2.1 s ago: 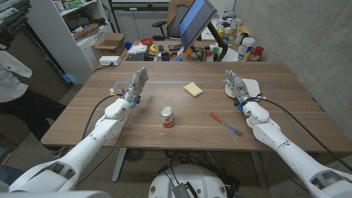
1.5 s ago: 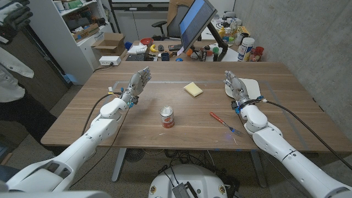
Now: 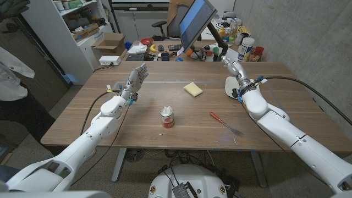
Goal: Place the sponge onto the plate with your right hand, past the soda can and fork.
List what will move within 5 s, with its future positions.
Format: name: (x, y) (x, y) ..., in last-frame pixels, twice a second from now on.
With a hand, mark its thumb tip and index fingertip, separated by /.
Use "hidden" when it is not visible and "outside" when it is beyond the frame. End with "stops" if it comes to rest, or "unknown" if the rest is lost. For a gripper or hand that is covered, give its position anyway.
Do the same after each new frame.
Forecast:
right robot hand: (225, 66)/(222, 57) (218, 58)/(212, 52) (212, 52)/(204, 48) (206, 52)/(203, 48) (199, 54)/(200, 49) (193, 59)/(196, 51) (191, 62)/(193, 53) (188, 66)/(191, 56) (186, 71)/(190, 60) (184, 77)/(189, 65) (184, 81)/(188, 70)
gloved human hand on the right: (17, 4)/(30, 2) (17, 4)/(30, 2) (17, 3)/(30, 2) (17, 3)/(29, 2) (18, 4)/(30, 2) (19, 4)/(31, 3) (21, 5)/(31, 5) (23, 6)/(33, 6) (28, 10)/(39, 9) (33, 16)/(44, 16) (36, 20)/(47, 22)

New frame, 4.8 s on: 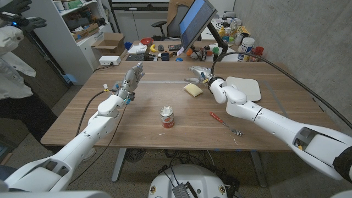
yellow sponge: (193, 89) (193, 89) (193, 89) (193, 89) (193, 89) (193, 89) (195, 90) (194, 93) (192, 89) (192, 85) (192, 81)
left robot hand: (133, 70)/(142, 62) (133, 69)/(142, 61) (133, 69)/(142, 61) (134, 68)/(142, 60) (134, 68)/(142, 59) (134, 68)/(143, 59) (133, 67)/(143, 58) (133, 66)/(142, 57) stops
right robot hand: (184, 80)/(189, 68) (185, 84)/(188, 72) (185, 87)/(188, 75) (186, 91)/(188, 79) (188, 94)/(187, 81) (189, 93)/(186, 81) (191, 91)/(186, 84) (191, 92)/(187, 88) (190, 87)/(186, 84) (190, 82)/(186, 80) (190, 78)/(186, 76)
gloved human hand on the right: (35, 19)/(46, 20) (37, 22)/(48, 23) (39, 25)/(51, 27) (41, 29)/(53, 30) (43, 32)/(55, 35) (43, 34)/(54, 38) (41, 38)/(47, 42) (39, 38)/(44, 41) (36, 33)/(41, 35) (34, 29)/(40, 32) (34, 26)/(39, 29)

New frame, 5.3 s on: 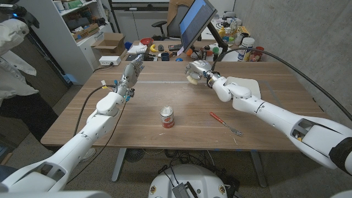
yellow sponge: (193, 79) (197, 74) (202, 71) (210, 70) (219, 71) (228, 73) (235, 75) (240, 78) (241, 81) (243, 84) (242, 86)
right robot hand: (190, 76)/(186, 73) (194, 71)/(190, 69) (199, 68)/(195, 66) (207, 67)/(202, 65) (216, 68)/(212, 66) (225, 70)/(222, 67) (232, 72)/(229, 69) (237, 75)/(234, 72) (238, 78)/(236, 74) (238, 81)/(237, 77) (235, 83)/(238, 79)
gloved human hand on the right: (33, 24)/(39, 27) (36, 21)/(43, 24) (43, 22)/(49, 25) (48, 25)/(55, 28) (52, 30)/(59, 34) (55, 35)/(62, 40) (56, 39)/(63, 43) (57, 42)/(65, 46) (58, 45)/(65, 49) (59, 48)/(66, 52) (59, 48)/(68, 52)

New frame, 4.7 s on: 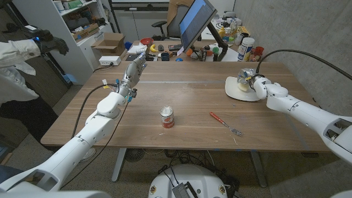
right robot hand: (239, 82)/(238, 79) (233, 83)/(237, 79) (228, 82)/(236, 77) (227, 81)/(234, 73) (227, 80)/(234, 70) (227, 76)/(233, 67) (227, 70)/(233, 63) (227, 64)/(233, 58) (228, 59)/(235, 53) (229, 55)/(237, 49) (230, 52)/(239, 45)
gloved human hand on the right: (59, 50)/(67, 53) (60, 47)/(68, 52) (61, 43)/(71, 47) (62, 36)/(74, 40) (62, 31)/(73, 35) (59, 25)/(70, 29) (55, 18)/(67, 22) (52, 10)/(64, 14) (48, 5)/(60, 8) (45, 3)/(57, 5) (41, 1)/(55, 2)

